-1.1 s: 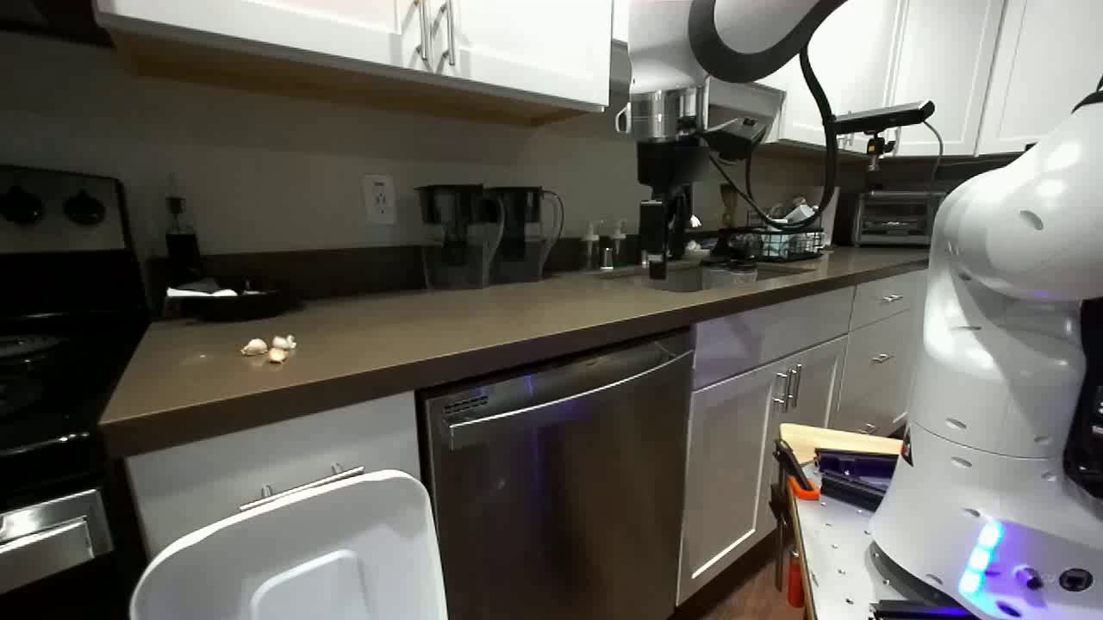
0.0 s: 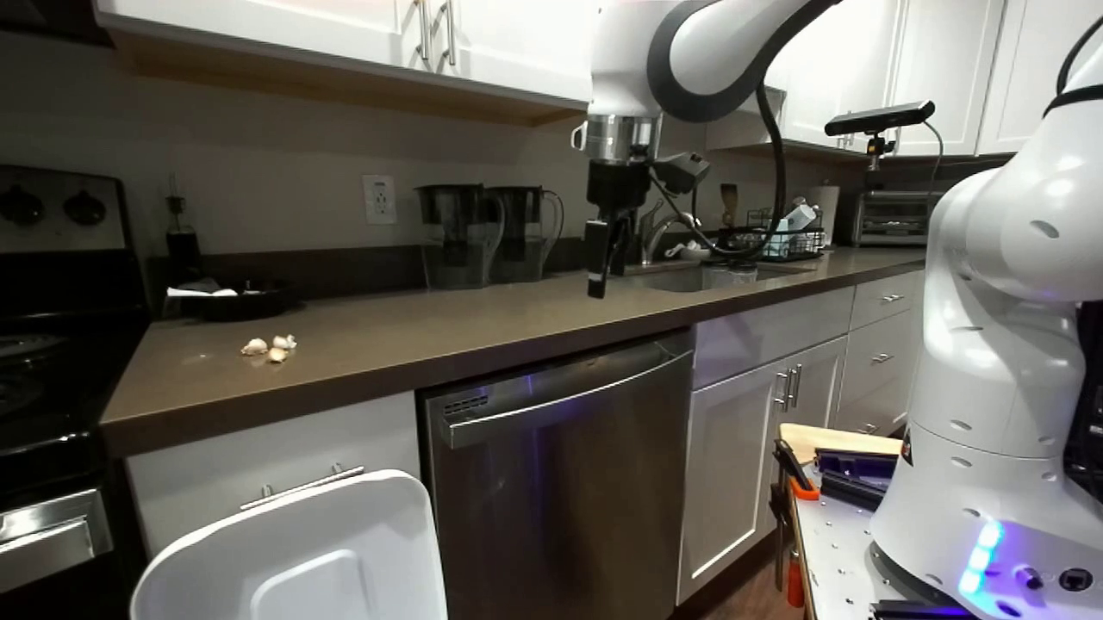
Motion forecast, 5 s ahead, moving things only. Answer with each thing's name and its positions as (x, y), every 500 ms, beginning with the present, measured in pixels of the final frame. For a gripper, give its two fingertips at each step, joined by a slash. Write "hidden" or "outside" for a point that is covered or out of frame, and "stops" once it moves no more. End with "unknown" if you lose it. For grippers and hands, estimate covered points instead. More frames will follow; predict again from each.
gripper: (618, 276)/(598, 296) (521, 318)/(502, 331) (417, 332)/(397, 349) (339, 347)/(313, 366) (296, 330)/(264, 347) (285, 342)/(252, 361) (278, 354)/(260, 365) (265, 358)/(263, 359) (272, 351)/(258, 359) (292, 342)/(273, 355) (297, 343)/(278, 357)

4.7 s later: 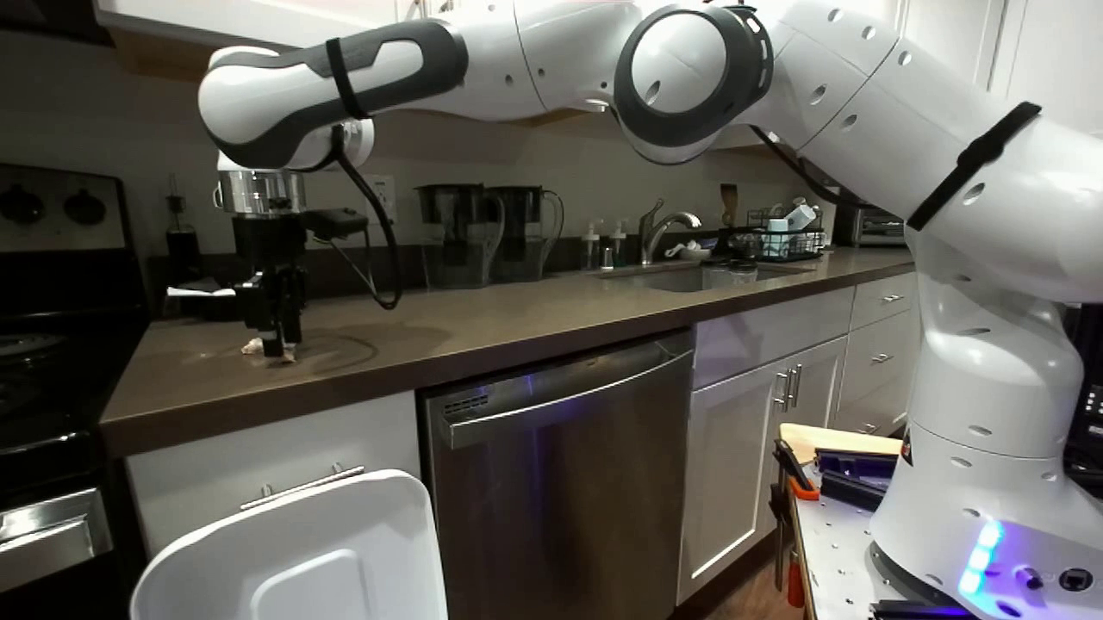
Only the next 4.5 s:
garlic clove: (284, 355) (287, 355) (293, 353) (275, 304) (261, 275) (265, 282) (321, 300) (369, 305) stops
gripper: (295, 342)/(277, 355) (297, 347)/(281, 358) (295, 354)/(288, 359) (290, 323)/(282, 327) (242, 271)/(233, 271) (256, 284)/(247, 284) (314, 313)/(307, 313) (366, 317)/(362, 315) stops

